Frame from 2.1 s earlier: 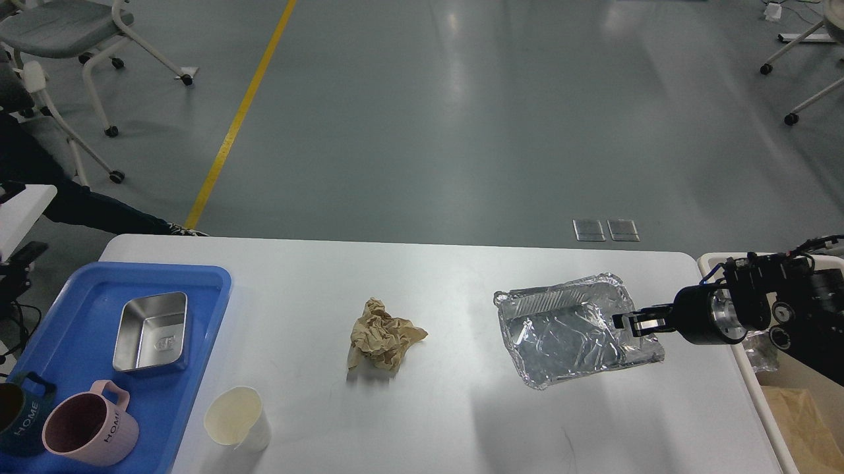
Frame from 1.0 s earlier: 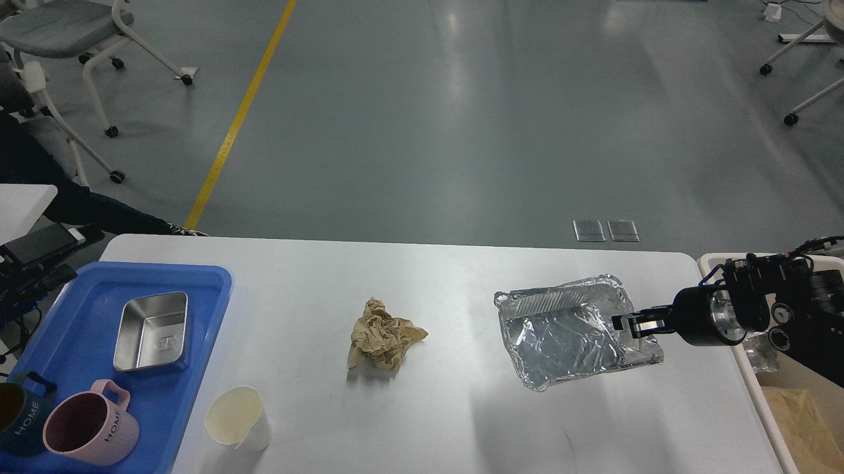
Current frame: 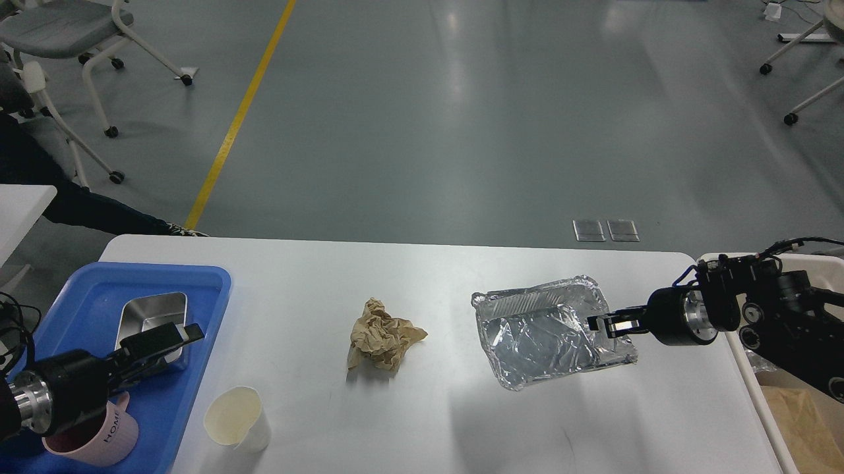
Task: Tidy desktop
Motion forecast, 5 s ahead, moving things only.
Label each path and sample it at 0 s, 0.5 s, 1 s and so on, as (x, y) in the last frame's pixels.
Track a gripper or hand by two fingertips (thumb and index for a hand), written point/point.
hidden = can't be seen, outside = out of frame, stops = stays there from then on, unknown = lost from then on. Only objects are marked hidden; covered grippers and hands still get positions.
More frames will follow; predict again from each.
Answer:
aluminum foil tray: (551, 332) (527, 321) (523, 318) (518, 317) (510, 316) (500, 314) (488, 316) (466, 314) (461, 307) (462, 304) (466, 302)
white paper cup: (239, 420) (239, 420) (237, 423) (229, 435) (238, 381) (248, 315) (261, 246) (323, 252) (392, 266) (440, 272) (485, 278)
robot's left gripper: (200, 327)/(167, 354) (210, 378)/(172, 402) (230, 402)/(199, 422) (229, 435)/(222, 439) (236, 426)/(236, 426) (225, 360)/(225, 360) (256, 246)/(256, 246) (312, 247)/(311, 247) (402, 271)/(401, 272) (432, 267)/(419, 272) (445, 246)/(427, 255)
robot's right gripper: (585, 321)/(585, 321) (562, 311)/(562, 311) (558, 308)/(558, 308) (553, 308)/(553, 308) (553, 308)/(553, 308) (548, 306)/(548, 306) (525, 307)/(525, 307) (505, 303)/(505, 303) (498, 292)/(498, 292) stops

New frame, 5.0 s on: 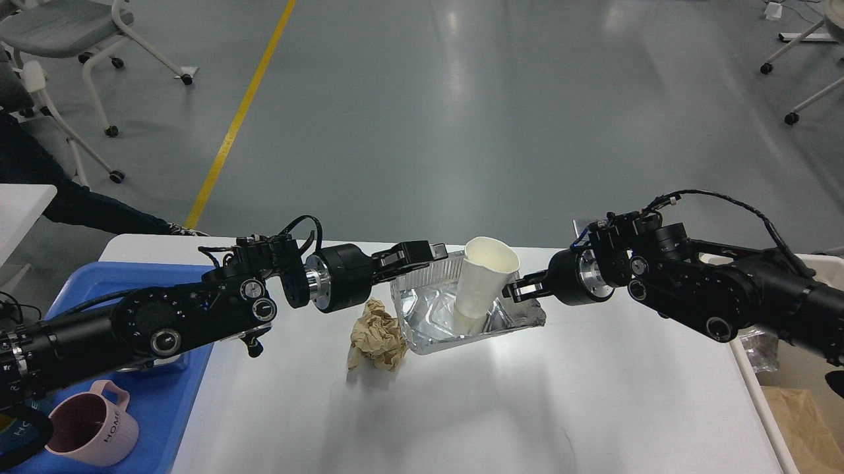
white paper cup: (484, 278) (496, 274) (497, 282) stops
crumpled brown paper: (382, 338) (382, 338) (382, 338) (382, 338) (382, 338) (382, 338) (382, 338) (382, 338) (382, 338) (388, 329) (353, 298)
robot's left gripper: (446, 247)/(428, 256) (404, 219)/(384, 232) (296, 213)/(265, 238) (139, 212)/(103, 243) (116, 235)/(80, 269) (238, 267)/(208, 297) (320, 303)/(291, 330) (351, 316)/(321, 342) (378, 332)/(355, 349) (374, 348)/(374, 348) (364, 312)/(364, 312)
robot's right gripper: (499, 289)/(499, 289) (504, 289)/(504, 289) (509, 291)/(509, 291) (512, 291)/(512, 291) stops

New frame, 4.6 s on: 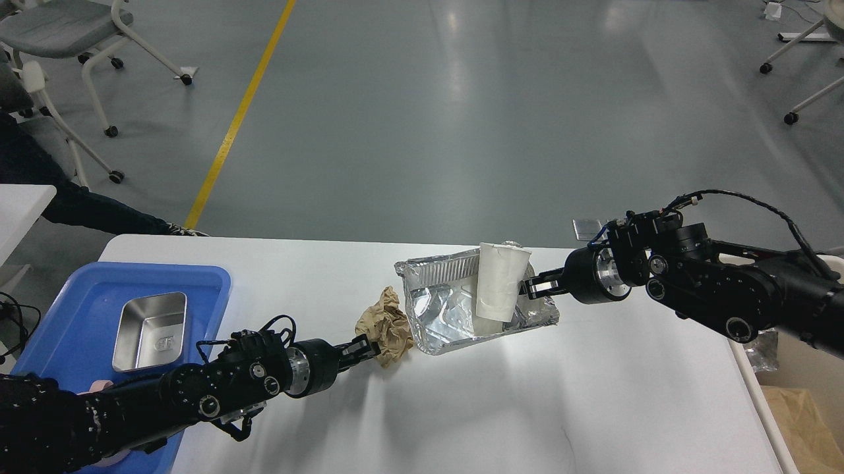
aluminum foil tray: (475, 299) (476, 300) (477, 300) (483, 298) (485, 299) (487, 299) (484, 303) (492, 294) (605, 278) (719, 261) (789, 298)
white paper cup: (501, 282) (502, 283) (504, 283) (509, 281) (511, 282) (512, 282) (509, 286) (516, 279) (632, 271) (748, 263) (813, 313)
crumpled brown paper: (389, 328) (348, 295) (302, 249) (376, 221) (425, 240) (450, 269) (455, 303) (463, 294) (583, 269) (703, 244) (784, 273)
robot's left gripper: (373, 346)/(373, 346) (358, 309)/(358, 309) (284, 270)/(283, 271) (354, 230)/(352, 231) (411, 257)/(409, 257) (432, 283)/(418, 282) (442, 285)/(402, 283) (393, 165)/(362, 193) (257, 100)/(272, 151) (164, 130)/(211, 171) (161, 177)/(210, 211)
robot's right gripper: (513, 286)/(513, 286) (515, 287)/(515, 287) (515, 287)/(515, 287) (521, 286)/(521, 286) (523, 286)/(523, 286) (524, 286)/(524, 286) (523, 285)/(523, 285) (537, 280)/(537, 280) (627, 282)/(627, 282) (770, 287)/(770, 287) (843, 333)/(843, 333)

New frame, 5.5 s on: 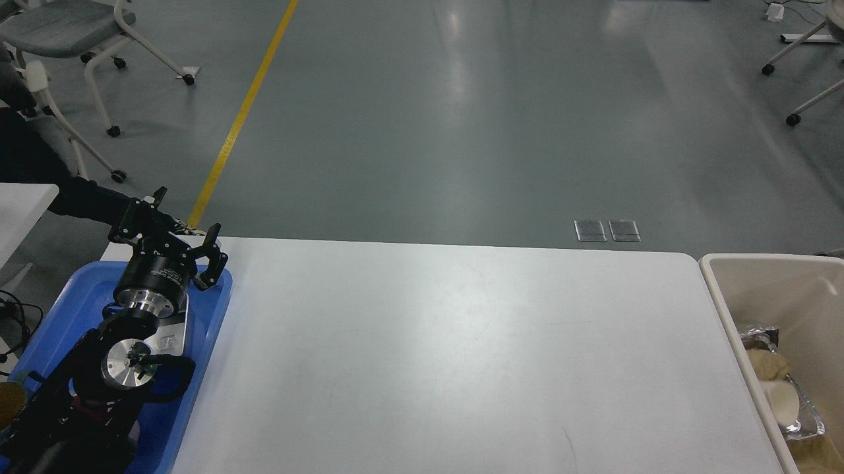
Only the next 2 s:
aluminum foil tray: (778, 391) (774, 409) stops
white paper cup: (778, 402) (779, 432) (783, 435) hidden hidden
crumpled brown paper: (765, 367) (775, 390) stops
human hand: outside outside (57, 132)/(54, 156) (91, 125)/(94, 146) (88, 134)/(92, 157)
robot's left gripper: (168, 190)/(216, 223) (164, 192)/(212, 226) (150, 194)/(198, 229) (146, 216)/(193, 250) (114, 205)/(168, 237)
robot's right gripper: outside (804, 285)/(824, 334) (695, 197)/(675, 241) (617, 167)/(566, 196) (645, 191)/(589, 214)

